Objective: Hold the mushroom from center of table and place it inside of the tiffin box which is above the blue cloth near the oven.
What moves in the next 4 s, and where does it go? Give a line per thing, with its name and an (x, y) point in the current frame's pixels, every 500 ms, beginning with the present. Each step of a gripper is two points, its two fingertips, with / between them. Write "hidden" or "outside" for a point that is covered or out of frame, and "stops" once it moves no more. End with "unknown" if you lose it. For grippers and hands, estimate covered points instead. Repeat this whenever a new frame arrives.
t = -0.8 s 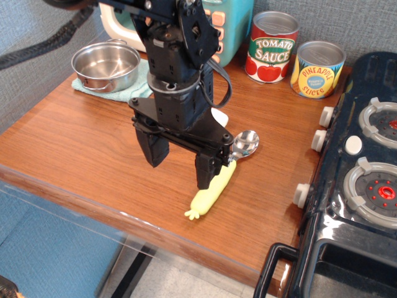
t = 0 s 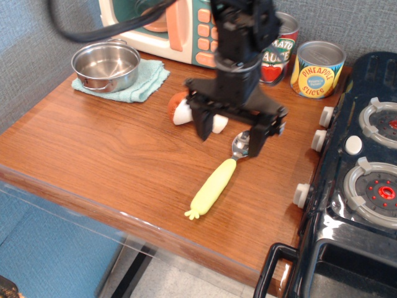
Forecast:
toy mushroom: (196, 112) (196, 112) (196, 112) (196, 110) (193, 103) (153, 82) (129, 57) (117, 46) (114, 58)
black robot gripper: (204, 139)/(253, 156) (206, 123)/(253, 128) (198, 124)/(240, 122) (199, 129)/(231, 126) (201, 126)/(221, 126) (156, 104)/(171, 105) (115, 76)/(125, 80) (101, 57)/(113, 61) (84, 49)/(106, 58)

